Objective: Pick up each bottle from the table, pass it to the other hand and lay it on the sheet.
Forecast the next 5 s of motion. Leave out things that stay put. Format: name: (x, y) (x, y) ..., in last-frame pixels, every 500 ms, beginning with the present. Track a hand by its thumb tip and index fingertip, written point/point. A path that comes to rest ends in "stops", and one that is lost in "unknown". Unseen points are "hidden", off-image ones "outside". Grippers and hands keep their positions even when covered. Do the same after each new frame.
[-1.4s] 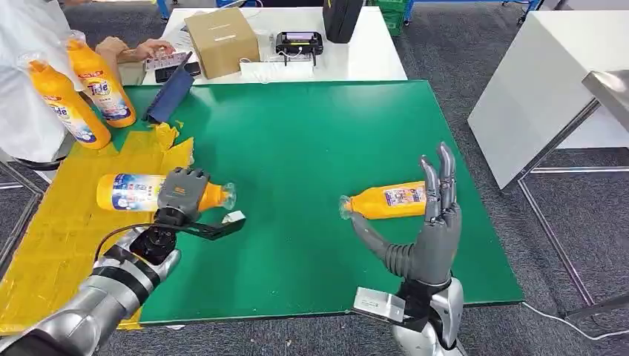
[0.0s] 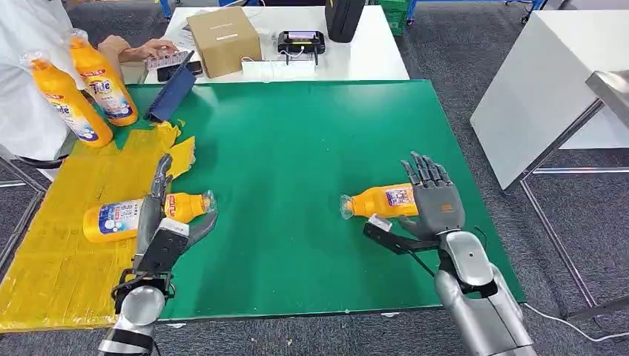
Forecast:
orange detergent bottle: (403, 201) (403, 201) (405, 201) (410, 202) (402, 198) (373, 181) (328, 192) (278, 209) (255, 210) (247, 216) (243, 225)
left robot hand: (214, 206)/(167, 155) (234, 218)/(191, 148) (244, 217)/(204, 145) (255, 219)/(219, 147) (258, 226)/(224, 156) (259, 242)/(226, 172) (260, 242)/(228, 171) (261, 238)/(231, 165) (257, 239)/(225, 173) (258, 245)/(229, 176) (263, 248)/(240, 168)
right robot hand: (399, 218)/(403, 161) (410, 208)/(417, 161) (411, 216)/(406, 180) (413, 216)/(409, 187) (405, 215)/(406, 185) (375, 208)/(388, 167) (328, 222)/(346, 177) (277, 241)/(298, 195) (256, 248)/(277, 200) (253, 255)/(269, 205) (253, 263)/(264, 214)

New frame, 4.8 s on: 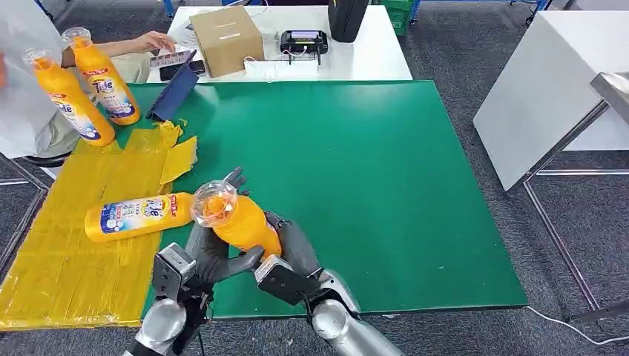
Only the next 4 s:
orange detergent bottle: (146, 215) (148, 219) (108, 186) (68, 153) (35, 122) (40, 114) (54, 132) hidden hidden
orange detergent bottle: (242, 223) (244, 228) (227, 218) (210, 208) (171, 190) (123, 196) (122, 205) stops
left robot hand: (262, 249)/(240, 168) (263, 247)/(240, 168) (253, 237)/(238, 171) (243, 228)/(236, 174) (214, 206)/(214, 163) (171, 203)/(172, 171) (165, 209)/(169, 177) (186, 229)/(176, 182) (213, 253)/(184, 188)
right robot hand: (253, 261)/(263, 212) (253, 266)/(265, 217) (278, 262)/(303, 202) (304, 258)/(340, 187) (339, 248)/(394, 169) (362, 229)/(435, 152) (361, 221)/(435, 147) (371, 238)/(442, 168) (384, 260)/(450, 196)
human hand on the left: outside (136, 174)/(150, 193) (105, 167)/(123, 185) (75, 160)/(96, 177) (50, 153)/(73, 170) outside (47, 138)/(58, 151) (41, 161)/(51, 173) (33, 191)/(42, 201)

